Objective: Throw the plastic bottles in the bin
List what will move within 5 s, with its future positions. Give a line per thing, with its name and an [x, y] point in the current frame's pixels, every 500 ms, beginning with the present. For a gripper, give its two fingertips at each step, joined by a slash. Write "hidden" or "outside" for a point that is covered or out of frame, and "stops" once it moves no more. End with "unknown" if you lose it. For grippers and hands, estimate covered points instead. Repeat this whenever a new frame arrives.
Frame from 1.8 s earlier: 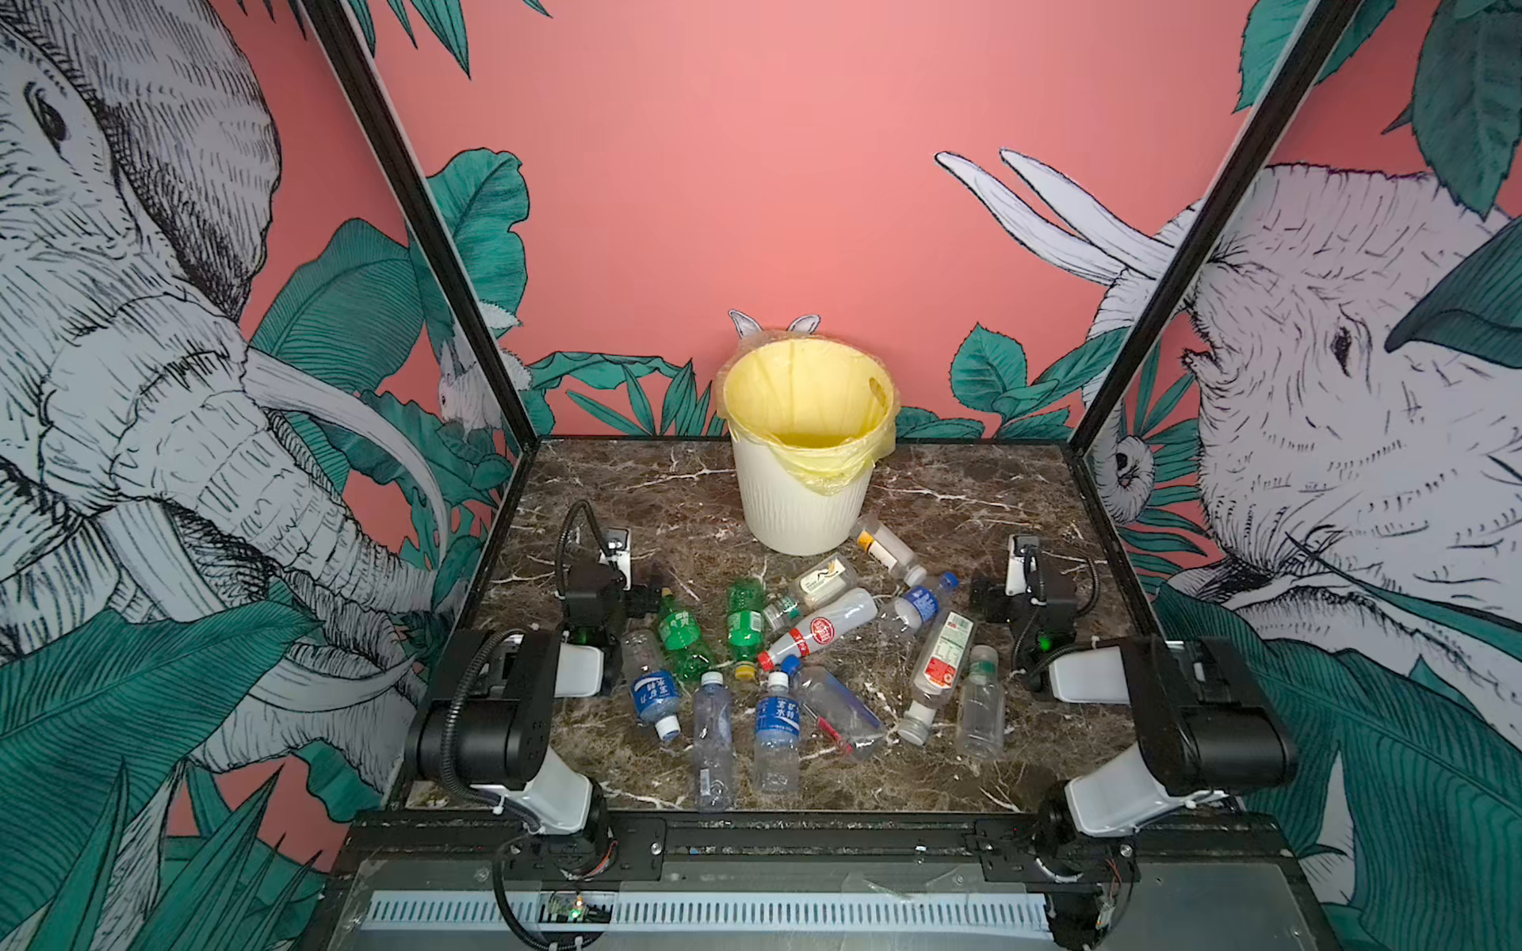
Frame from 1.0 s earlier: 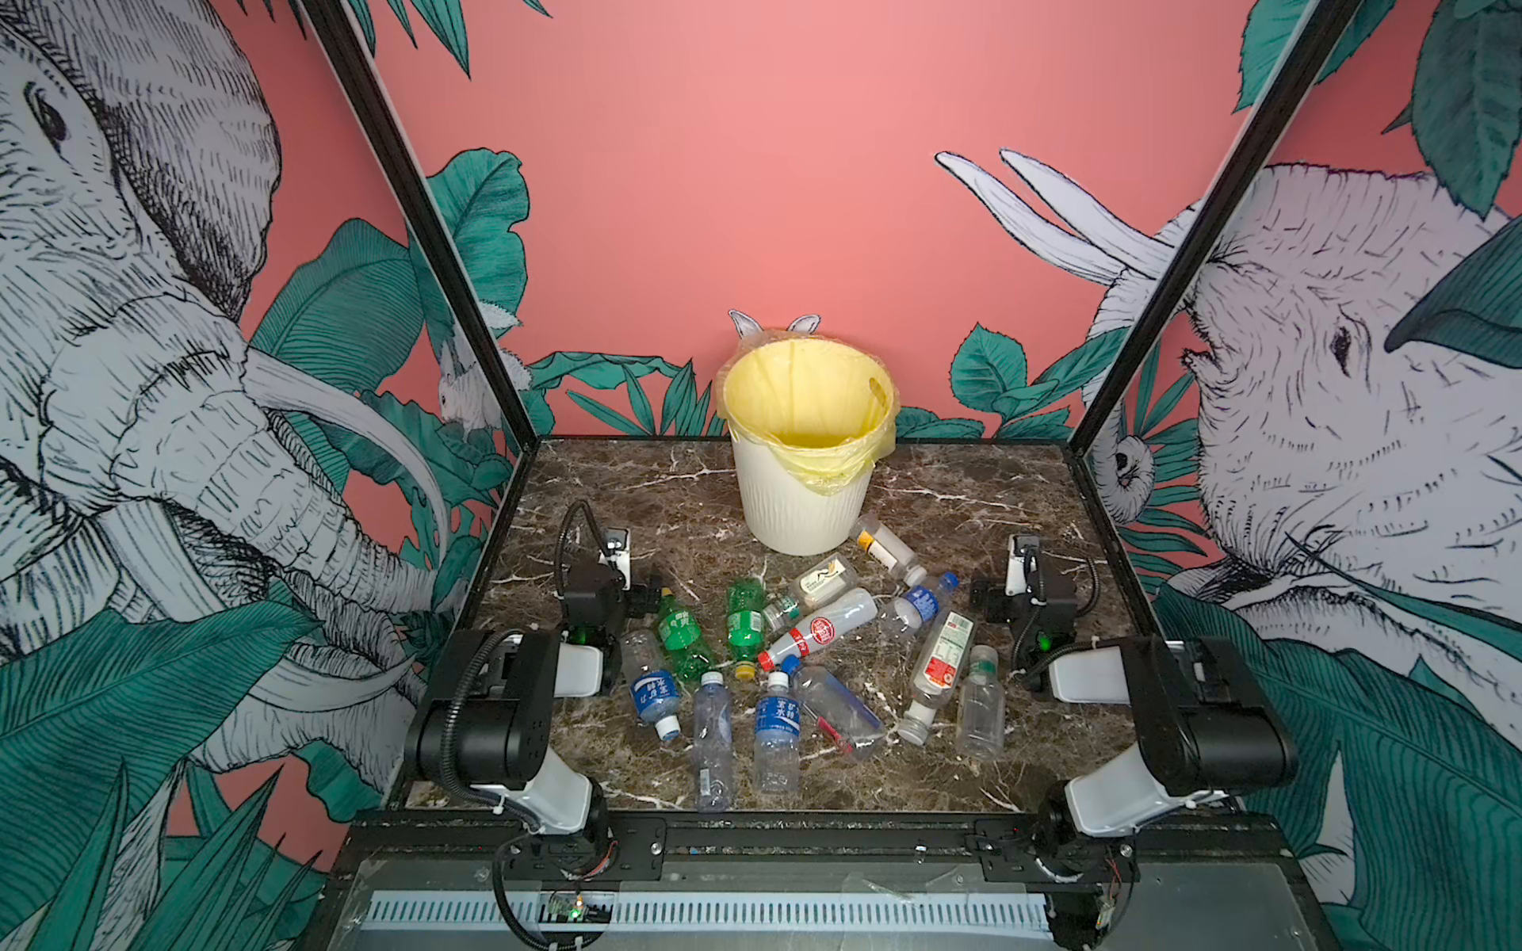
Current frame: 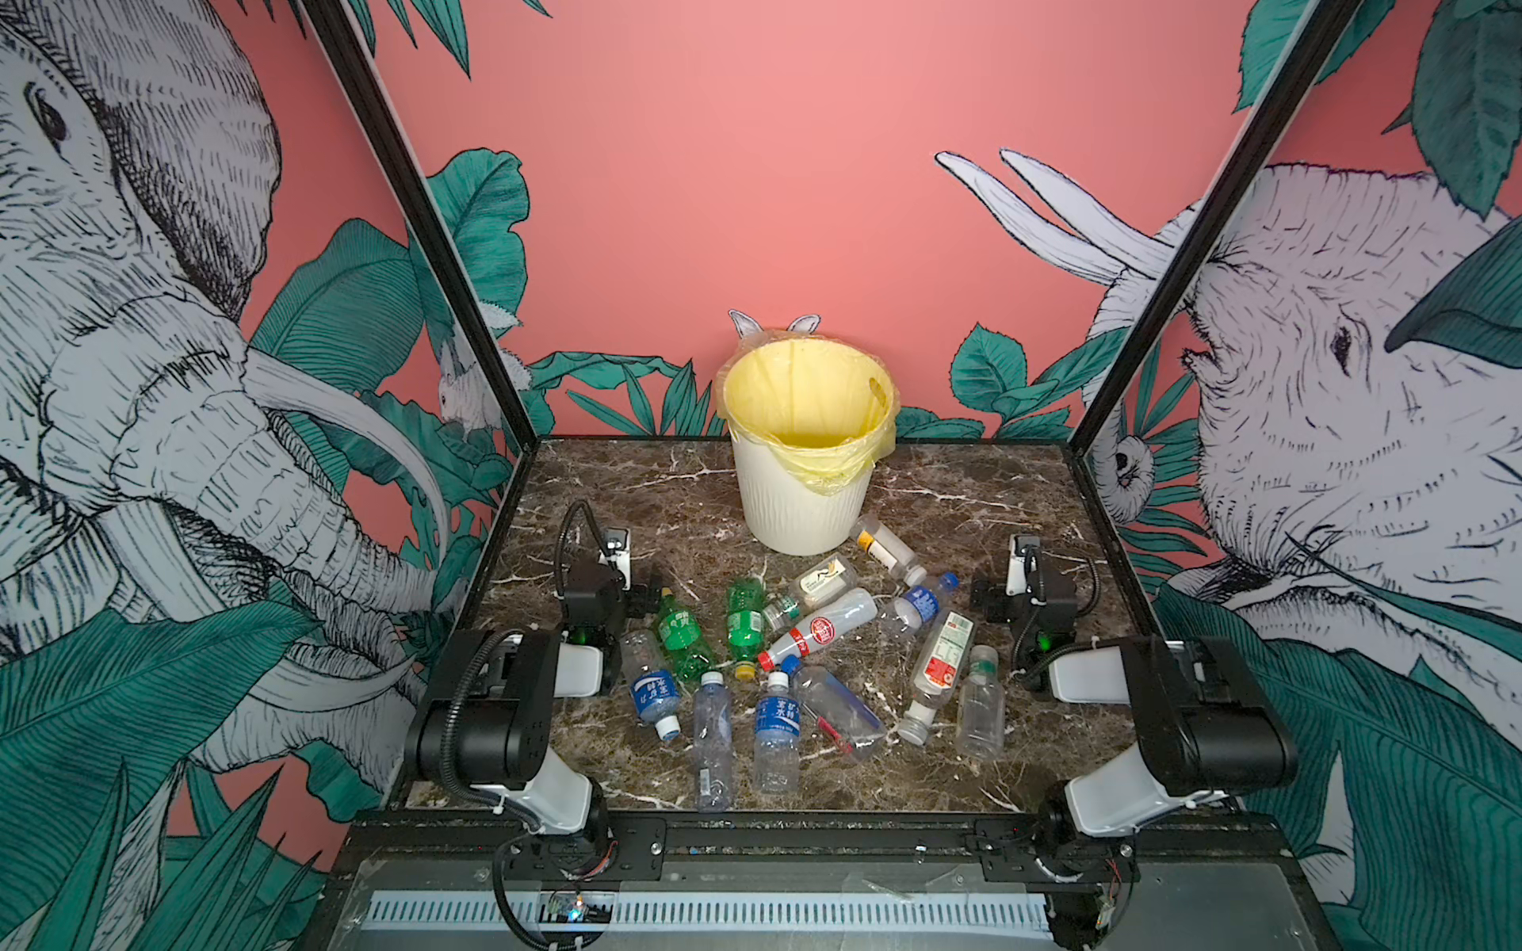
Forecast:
clear bottle with green neck band: [980, 704] [980, 704] [980, 704] [980, 704] [980, 704] [980, 704] [980, 704] [992, 694] [1005, 664] [1005, 610] [990, 555]
robot's left gripper: [592, 559]/[649, 563] [574, 535]/[633, 535] [541, 524]/[601, 502] [570, 552]/[623, 522] [595, 569]/[645, 540] [600, 583]/[650, 554] [597, 589]/[646, 560] [594, 602]/[644, 570] stops
robot's right gripper: [978, 568]/[1033, 569] [1007, 539]/[1067, 549] [1016, 547]/[1073, 571] [983, 612]/[1041, 638] [960, 667]/[1013, 691] [950, 690]/[999, 711] [953, 698]/[990, 715] [969, 690]/[998, 704] [982, 658]/[1010, 672] [983, 611]/[1009, 625] [975, 558]/[998, 568]

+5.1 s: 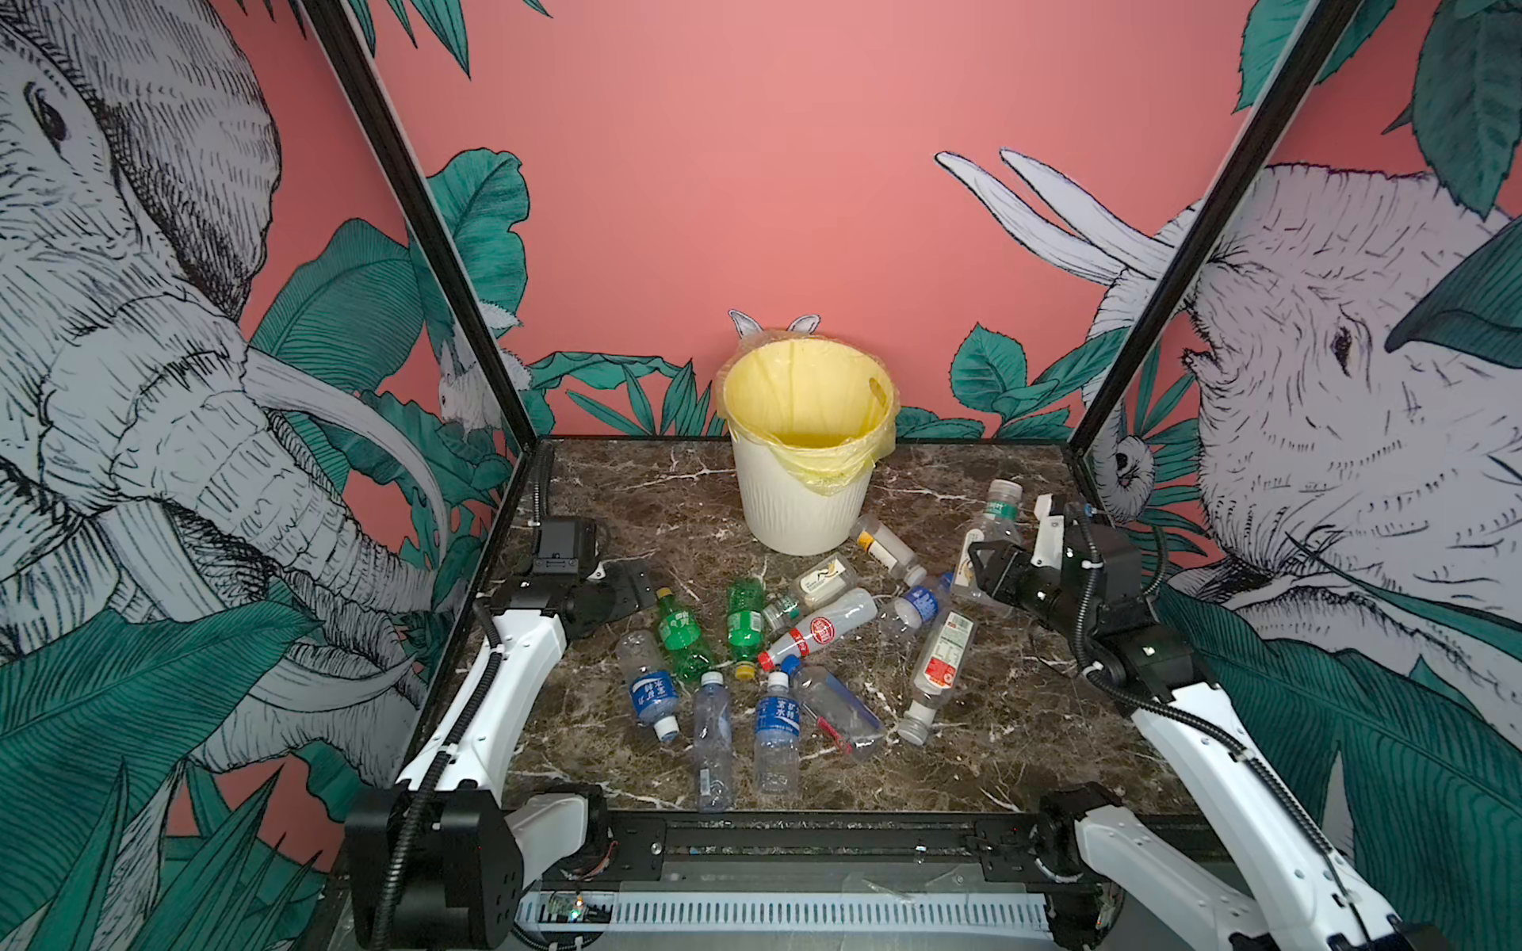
clear bottle with green neck band: [987, 544] [956, 485] [950, 477] [854, 383] hidden hidden hidden hidden hidden hidden hidden
robot's left gripper: [594, 610]/[648, 583] [603, 619]/[654, 588] [610, 627]/[659, 595] [614, 627]/[663, 596] [616, 624]/[665, 593] [617, 628]/[665, 597] [612, 637]/[661, 603] [602, 660]/[654, 624] [604, 699]/[656, 661] [617, 691]/[669, 659] [621, 701]/[666, 672]
robot's right gripper: [972, 548]/[995, 557] [945, 494]/[962, 501] [942, 489]/[957, 495] [854, 364]/[878, 372] [829, 365]/[874, 373] [886, 442]/[933, 446] [921, 494]/[969, 501] [929, 539]/[977, 549] [928, 551]/[976, 561] [921, 553]/[968, 565] [916, 554]/[962, 568]

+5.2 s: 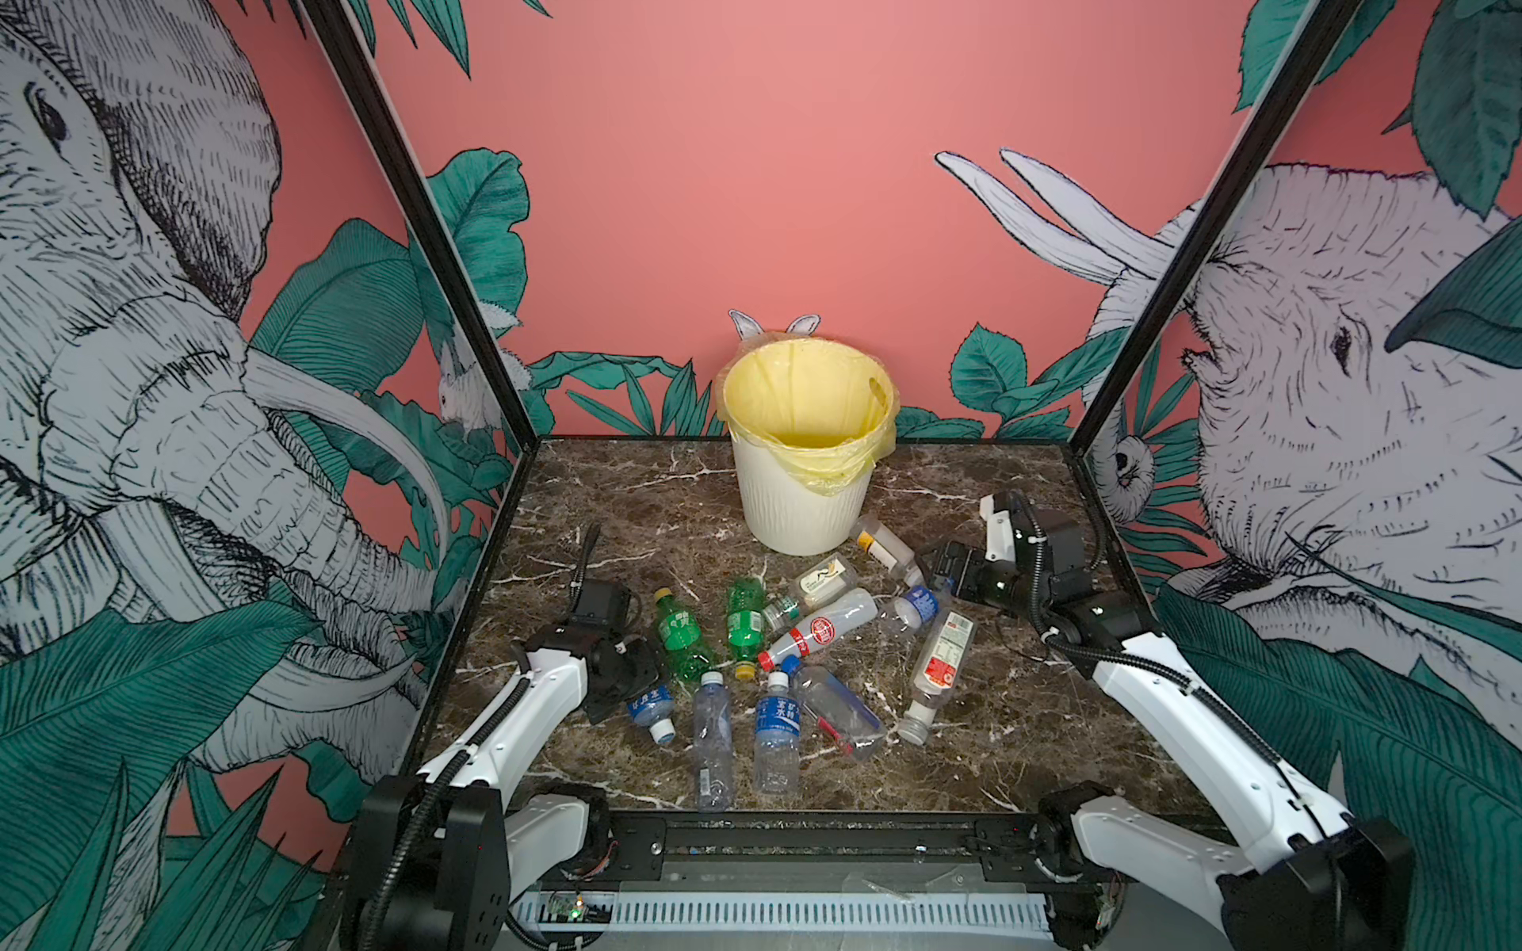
blue-label bottle with white cap: [644, 689] [637, 693] [638, 679] [645, 650] [656, 611] [666, 570] [679, 514] [697, 478] [711, 448] [721, 397] hidden
robot's left gripper: [621, 699]/[665, 671] [626, 700]/[658, 678] [628, 684]/[657, 665] [639, 653]/[666, 635] [649, 615]/[674, 599] [658, 571]/[683, 557] [676, 513]/[698, 502] [702, 469]/[720, 461] [706, 483]/[723, 478] [759, 341]/[785, 335] [735, 346]/[782, 332]
robot's right gripper: [917, 553]/[961, 567] [917, 562]/[962, 577] [925, 567]/[969, 586] [937, 567]/[981, 590] [940, 572]/[983, 600] [957, 572]/[999, 604] [965, 582]/[1006, 618] [971, 585]/[1010, 623] stops

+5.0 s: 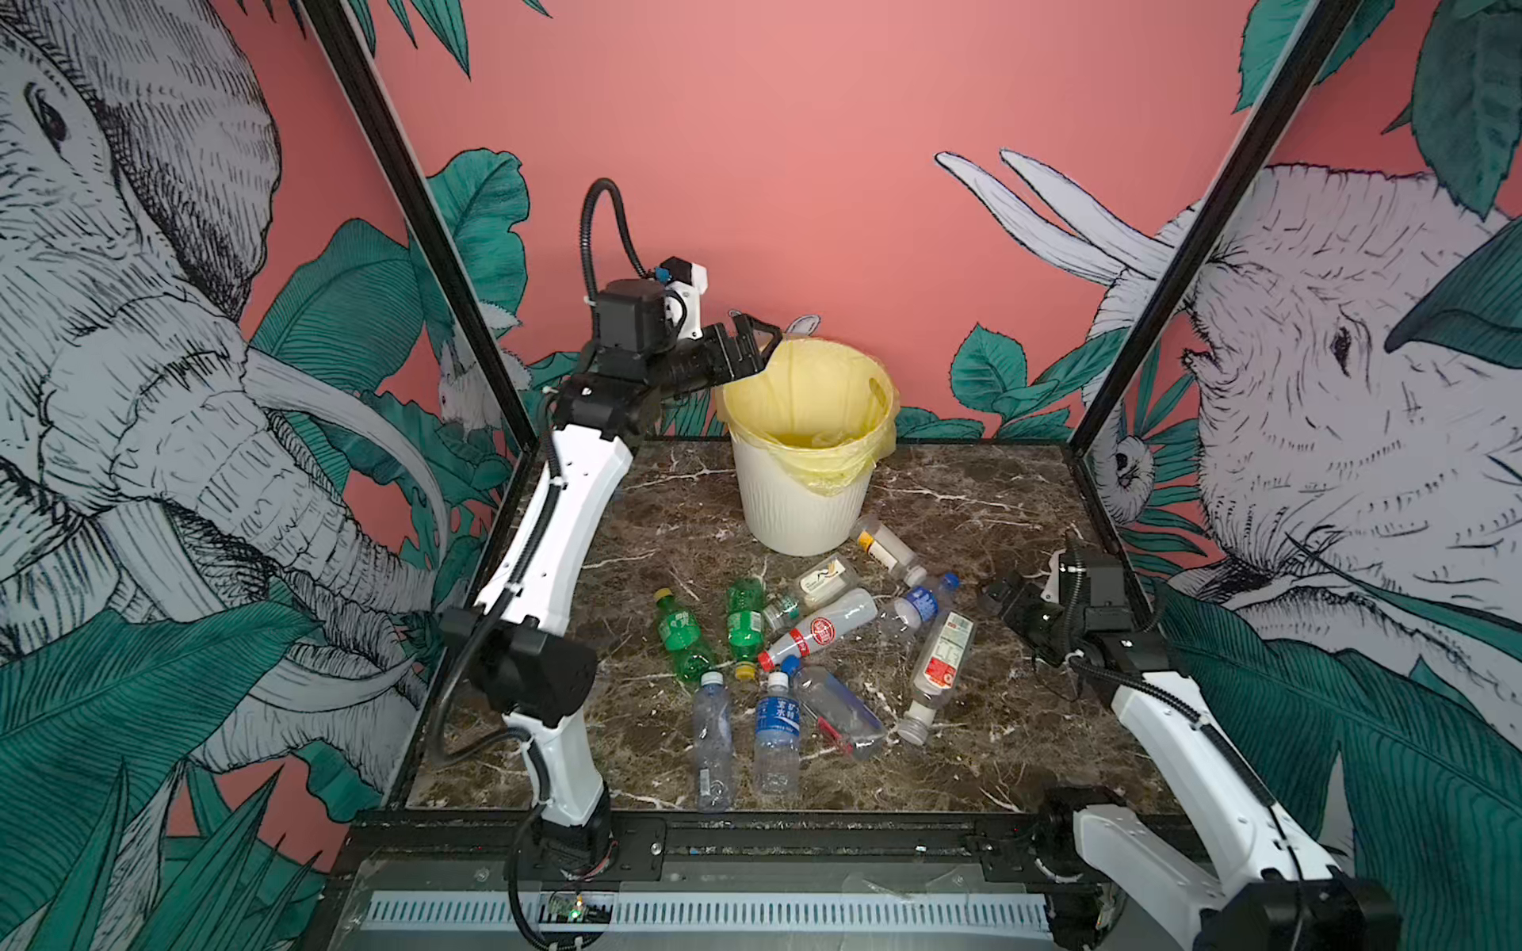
robot's left gripper: [735, 346]/[782, 332] [688, 405]/[739, 395] [641, 469]/[694, 455] [641, 514]/[695, 501] [630, 557]/[686, 543] [624, 570]/[680, 554] [618, 584]/[675, 566] [618, 594]/[673, 574] [619, 597]/[673, 576] [624, 598]/[676, 575] [629, 604]/[680, 579]
robot's right gripper: [978, 584]/[1018, 620] [977, 595]/[1018, 632] [974, 599]/[1015, 637] [970, 604]/[1010, 642] [966, 611]/[1007, 648] [940, 631]/[986, 662] [926, 644]/[972, 672] [925, 656]/[966, 682] [913, 655]/[952, 681] stops

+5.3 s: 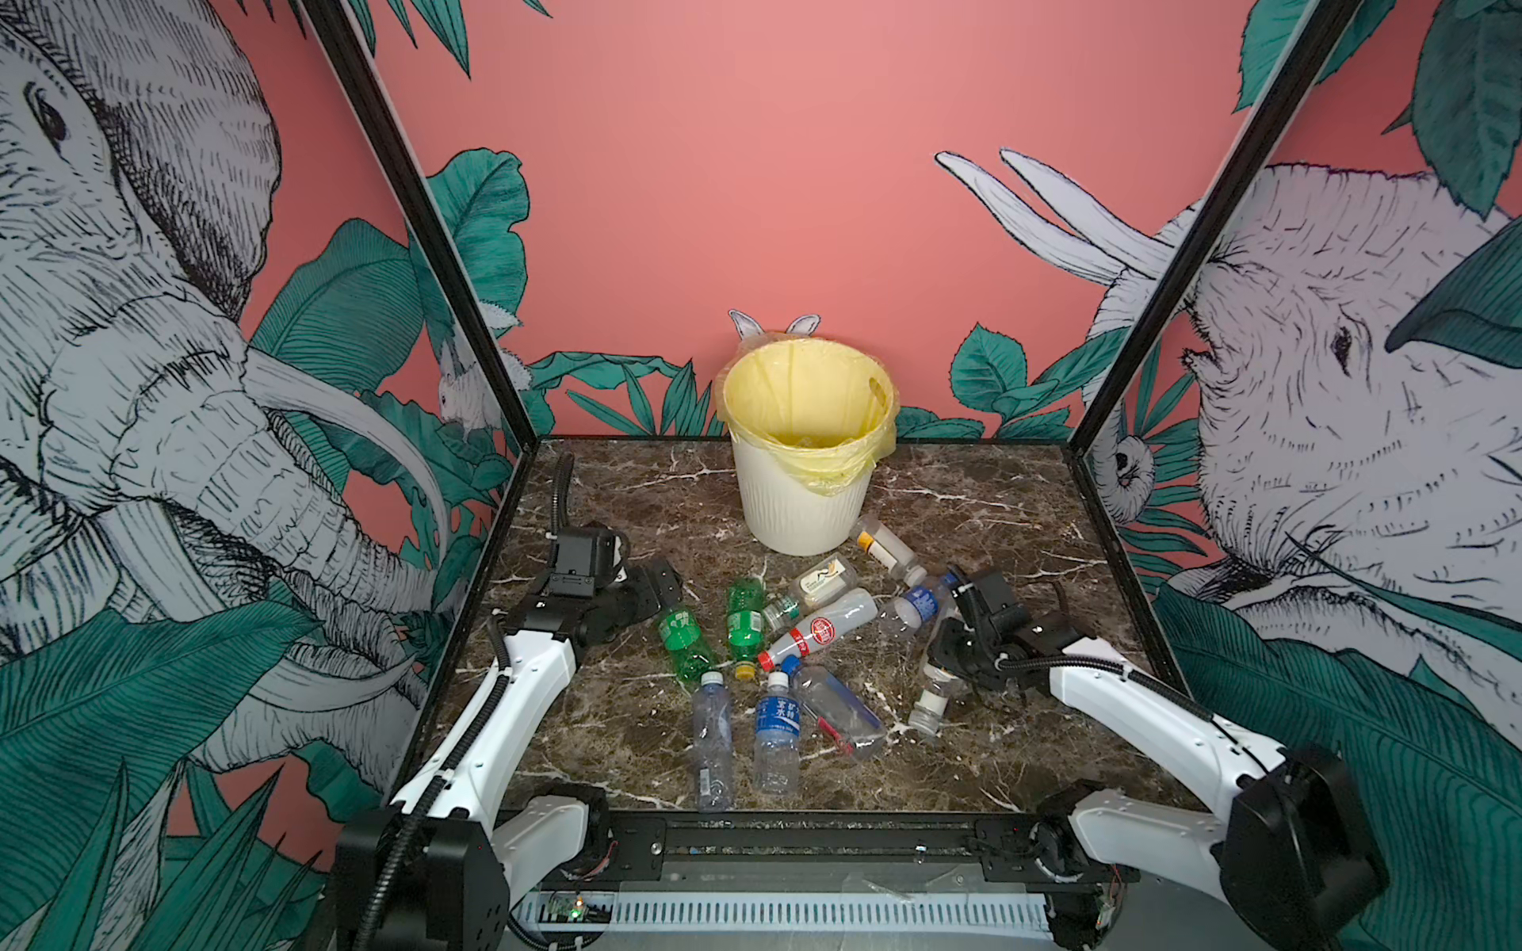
square bottle with red and white label: [944, 663] [954, 643] [959, 614] [953, 572] [952, 532] [950, 488] [954, 475] [929, 403] [840, 426] [800, 466] [799, 471]
robot's right gripper: [925, 648]/[949, 662] [941, 627]/[965, 640] [940, 605]/[962, 618] [932, 562]/[950, 574] [931, 532]/[947, 543] [939, 490]/[953, 500] [937, 469]/[949, 479] [932, 437]/[944, 446] [837, 333]/[872, 354] [913, 387]/[955, 393] [902, 490]/[946, 497]

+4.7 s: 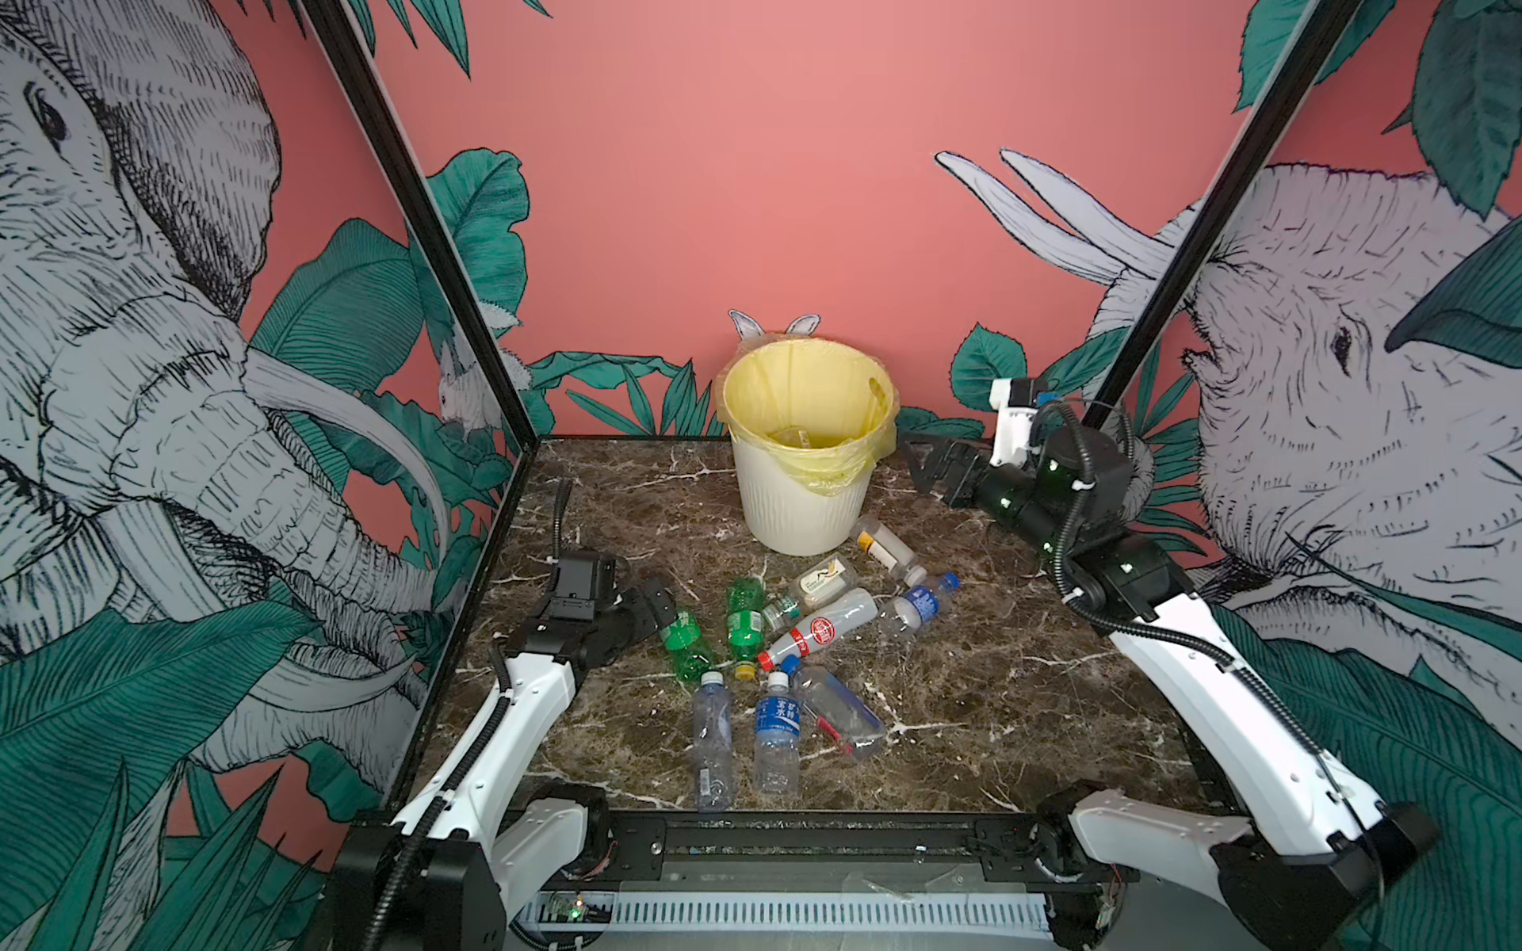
green bottle with yellow cap: [680, 635] [680, 635] [680, 635] [680, 635] [680, 635] [680, 636] [677, 640] [674, 638] [671, 628] [667, 612] [668, 593]
robot's left gripper: [623, 630]/[671, 598] [625, 630]/[673, 599] [631, 642]/[678, 611] [641, 647]/[687, 615] [648, 646]/[691, 615] [656, 641]/[692, 614] [664, 636]/[690, 617] [664, 632]/[688, 615] [660, 626]/[685, 609] [657, 607]/[681, 593] [659, 587]/[683, 575]
robot's right gripper: [906, 436]/[950, 441] [907, 502]/[952, 510] [913, 526]/[962, 537] [915, 537]/[964, 551] [914, 544]/[962, 559] [912, 548]/[961, 563] [911, 548]/[959, 565] [910, 548]/[958, 565] stops

